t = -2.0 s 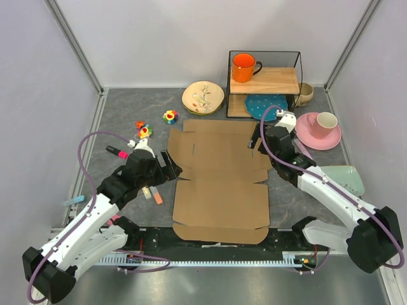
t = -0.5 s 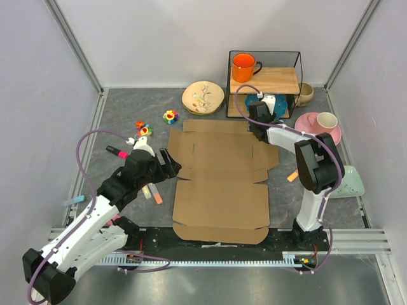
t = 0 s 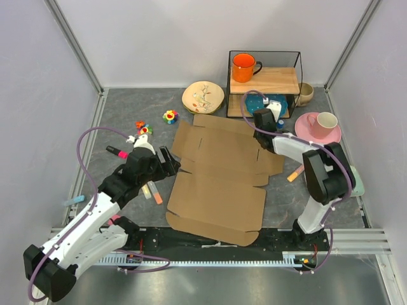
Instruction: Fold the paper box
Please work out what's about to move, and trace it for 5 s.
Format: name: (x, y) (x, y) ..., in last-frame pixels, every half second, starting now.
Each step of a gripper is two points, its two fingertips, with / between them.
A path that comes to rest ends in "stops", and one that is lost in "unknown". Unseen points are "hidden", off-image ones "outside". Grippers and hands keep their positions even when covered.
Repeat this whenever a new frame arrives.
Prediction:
brown cardboard box: (221, 180) (219, 185) (209, 205) (209, 208) (211, 209) (225, 205) (232, 201) (231, 203) (230, 205) (230, 207) (229, 209)
robot's left gripper: (162, 169)/(179, 164) (161, 164)/(179, 160) (159, 158)/(178, 155) (154, 162)/(173, 159) (165, 165)/(173, 164) (178, 160)/(178, 160) (187, 159)/(187, 159) stops
robot's right gripper: (264, 132)/(264, 132) (272, 143)/(272, 143) (259, 157)/(259, 157) (259, 160)/(259, 160) (259, 161)/(259, 161) (258, 148)/(269, 148) (235, 137)/(247, 134) (230, 139)/(241, 133) (222, 134)/(232, 128) (226, 142)/(235, 136) (225, 144)/(232, 138)

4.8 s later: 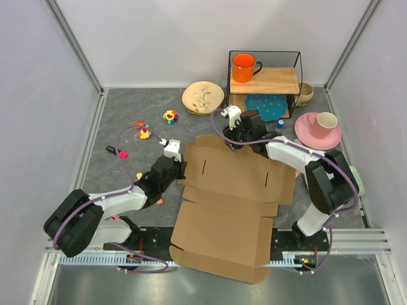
brown cardboard box: (229, 208) (228, 210) (227, 214) (226, 216) (220, 214) (213, 204) (213, 200) (216, 206) stops
robot's left gripper: (186, 162)/(186, 162) (185, 163)/(185, 163) (186, 165)/(186, 165) (186, 165)/(186, 165) (182, 165)/(186, 165) (174, 163)/(182, 163) (171, 165)/(179, 164) (175, 180)/(184, 180) (174, 174)/(190, 173) (177, 177)/(189, 176) (185, 175)/(192, 175)
robot's right gripper: (226, 143)/(232, 138) (225, 147)/(229, 143) (223, 155)/(229, 149) (223, 158)/(227, 155) (222, 153)/(224, 152) (228, 144)/(228, 143) (231, 148)/(231, 148) (225, 150)/(225, 150) stops

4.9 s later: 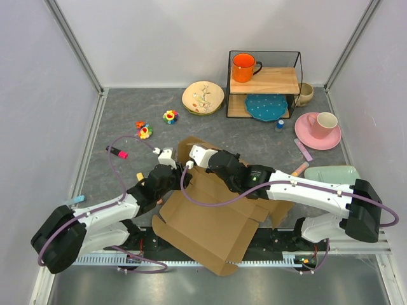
brown cardboard box: (218, 205) (218, 205) (219, 206) (227, 210) (224, 209) stops
robot's left gripper: (185, 175)/(191, 175) (188, 173)/(197, 174) (195, 172)/(198, 172) (204, 180)/(206, 181) (208, 180)/(212, 182) (192, 169)/(202, 173) (188, 153)/(191, 153) (192, 141)/(194, 141) (206, 155)/(206, 155) (173, 147)/(183, 147) (177, 167)/(187, 166)

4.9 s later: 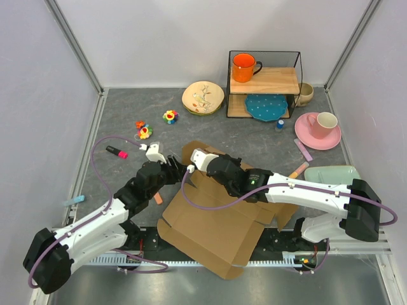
brown cardboard box: (221, 210) (221, 209) (220, 209) (223, 208) (231, 212) (233, 216) (234, 220) (234, 223) stops
robot's left gripper: (177, 167)/(187, 166) (180, 164)/(188, 163) (187, 157)/(187, 157) (192, 164)/(192, 164) (199, 174)/(199, 174) (202, 176)/(204, 176) (203, 182)/(206, 183) (190, 179)/(196, 180) (188, 170)/(194, 169) (207, 172)/(211, 172) (206, 179)/(209, 180)
robot's right gripper: (226, 155)/(226, 155) (226, 155)/(226, 155) (227, 151)/(227, 151) (230, 150)/(230, 150) (232, 153)/(232, 153) (240, 158)/(240, 158) (241, 163)/(241, 163) (242, 165)/(242, 165) (241, 166)/(241, 166) stops

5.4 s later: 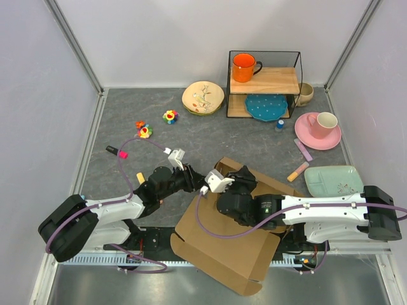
brown cardboard box: (235, 226) (235, 223) (234, 223) (234, 226) (233, 230) (233, 231) (228, 232) (219, 228) (220, 217) (227, 204) (228, 197)
robot's left gripper: (206, 178)/(210, 178) (205, 177)/(210, 178) (209, 174)/(216, 177) (208, 173)/(217, 178) (212, 170)/(222, 179) (216, 173)/(222, 180) (218, 173)/(219, 174) (219, 172)/(219, 172) (204, 157)/(204, 157) (204, 153)/(204, 153) (198, 152)/(198, 152)
robot's right gripper: (241, 169)/(244, 166) (244, 169)/(244, 169) (242, 171)/(242, 171) (240, 172)/(240, 172) (237, 174)/(237, 174) (237, 174)/(237, 174) (236, 175)/(236, 175) (222, 179)/(235, 164) (239, 150)/(263, 141) (239, 145)/(256, 142) (261, 147)/(281, 147)

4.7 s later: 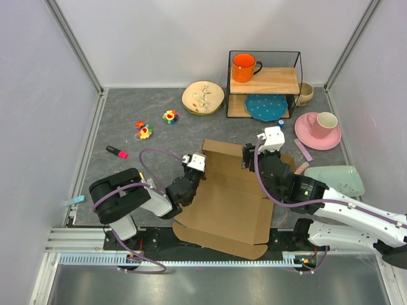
brown cardboard box: (230, 199) (228, 196) (227, 195) (227, 197) (227, 197) (227, 197) (224, 199) (223, 198) (223, 198) (222, 197) (220, 194)
robot's left gripper: (204, 153)/(204, 153) (197, 152)/(197, 152) (188, 155)/(188, 155) (189, 156)/(189, 156) (189, 156)/(189, 156) (188, 156)/(188, 156) (186, 156)/(186, 156) (186, 156)/(186, 156) (185, 157)/(185, 157) (183, 157)/(183, 157) (182, 155)/(182, 155)
robot's right gripper: (244, 147)/(261, 144) (270, 148)/(290, 151) (268, 161)/(283, 164) (258, 174)/(273, 176) (258, 181)/(270, 184) (253, 181)/(257, 181) (242, 187)/(249, 184) (243, 160)/(263, 159) (268, 157)/(287, 162) (270, 160)/(273, 161) (264, 161)/(264, 161)

